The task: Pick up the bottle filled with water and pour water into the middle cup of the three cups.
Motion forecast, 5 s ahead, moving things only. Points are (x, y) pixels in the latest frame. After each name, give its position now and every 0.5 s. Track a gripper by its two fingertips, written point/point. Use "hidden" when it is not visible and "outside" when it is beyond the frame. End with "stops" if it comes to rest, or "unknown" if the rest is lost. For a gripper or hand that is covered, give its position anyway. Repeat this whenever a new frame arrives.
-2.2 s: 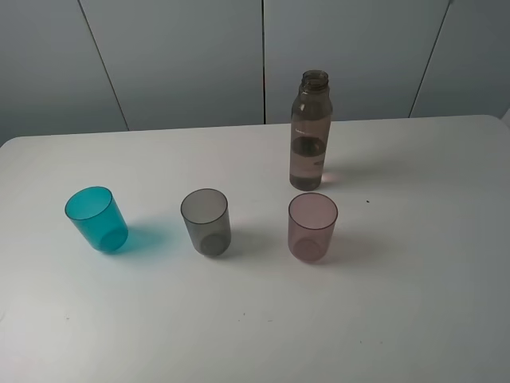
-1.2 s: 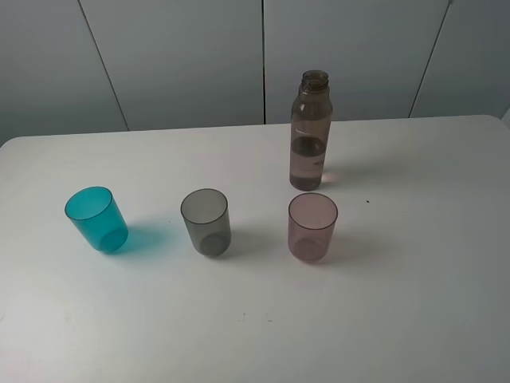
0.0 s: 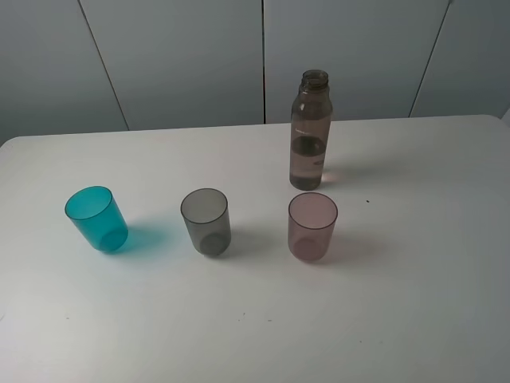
black robot gripper: outside outside (412, 118)/(411, 108) (356, 135)/(354, 127) (339, 136)/(339, 129) (328, 135)/(337, 126) (318, 156)/(357, 134) (310, 159)/(348, 137) (303, 159)/(339, 136) (296, 159)/(330, 134) (288, 155)/(322, 131)

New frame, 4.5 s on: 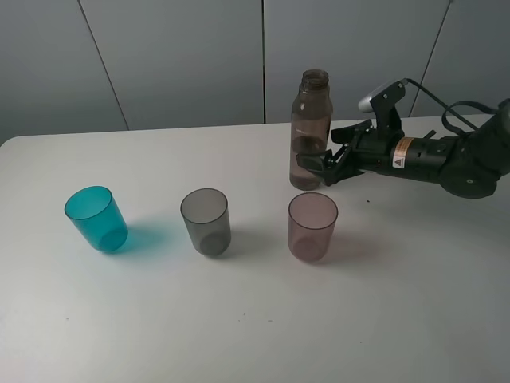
translucent brown bottle: (310, 132) (310, 132) (310, 132) (310, 132) (310, 132) (310, 131) (308, 126) (306, 120) (295, 115) (260, 112) (252, 124)
black robot gripper: (296, 159)/(331, 134) (288, 155)/(322, 131) (280, 151)/(314, 127) (277, 147)/(311, 124) (276, 147)/(310, 124) (275, 148)/(308, 125) (275, 141)/(306, 121) (276, 135)/(304, 117) (267, 130)/(294, 113) (238, 133)/(264, 109) (242, 142)/(256, 108)

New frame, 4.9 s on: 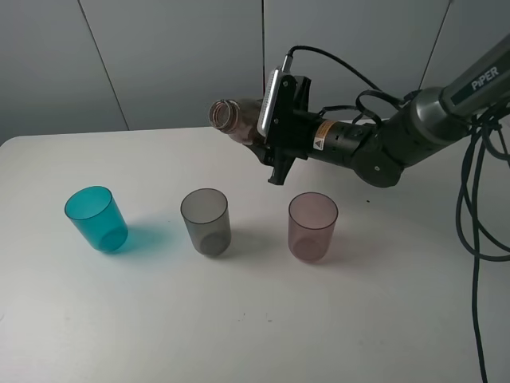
translucent brown bottle: (253, 123) (249, 127) (245, 131) (242, 135) (243, 134) (243, 134) (243, 131) (242, 122) (241, 108) (238, 107) (236, 110)
black robot gripper: (242, 142)/(259, 108) (241, 144)/(246, 109) (240, 145)/(234, 109) (240, 147)/(224, 110) (244, 145)/(223, 111) (248, 143)/(221, 111) (248, 139)/(219, 110) (247, 128)/(215, 101) (246, 113)/(211, 87) (243, 111)/(207, 87) (241, 114)/(205, 89)

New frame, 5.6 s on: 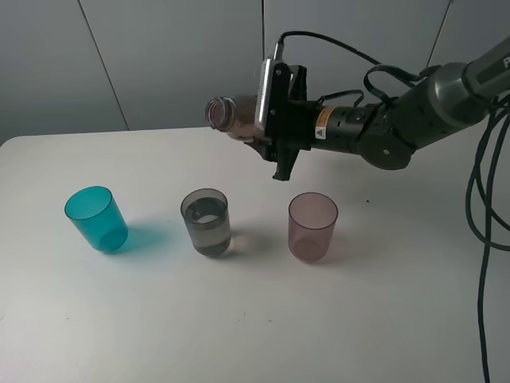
translucent brown bottle: (251, 119) (313, 94) (347, 81) (343, 98) (339, 115) (336, 122) stops
black robot gripper: (243, 142)/(257, 104) (283, 106)/(311, 91) (315, 92)/(345, 81) (312, 107)/(341, 96) (309, 122)/(337, 112) (318, 141)/(351, 126) (334, 162)/(376, 138) (419, 68)/(428, 54) outside outside outside

